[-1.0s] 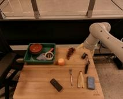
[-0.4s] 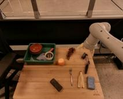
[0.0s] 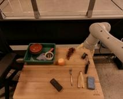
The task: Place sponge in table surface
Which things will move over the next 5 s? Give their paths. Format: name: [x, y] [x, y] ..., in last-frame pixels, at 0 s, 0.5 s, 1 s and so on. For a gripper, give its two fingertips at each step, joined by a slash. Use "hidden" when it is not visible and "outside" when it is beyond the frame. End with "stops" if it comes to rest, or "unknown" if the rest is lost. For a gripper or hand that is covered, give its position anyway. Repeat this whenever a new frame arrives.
robot's right gripper: [91, 57]/[77, 52] [91, 57]/[77, 52] [91, 57]/[77, 52] [91, 58]/[78, 54] [96, 68]/[82, 64] [97, 71]/[82, 66] [95, 72]/[80, 69] [97, 77]/[82, 74] [99, 80]/[84, 75] [98, 84]/[85, 78] [96, 85]/[87, 81]

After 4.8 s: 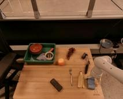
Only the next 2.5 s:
blue sponge: [91, 83] [91, 79] [90, 75] [90, 71] [91, 76] [90, 81]
robot's right gripper: [97, 85]/[85, 80] [94, 83]/[89, 81] [93, 74]/[92, 74] [90, 71]/[89, 70] [94, 76]/[87, 74] [95, 82]/[85, 78]

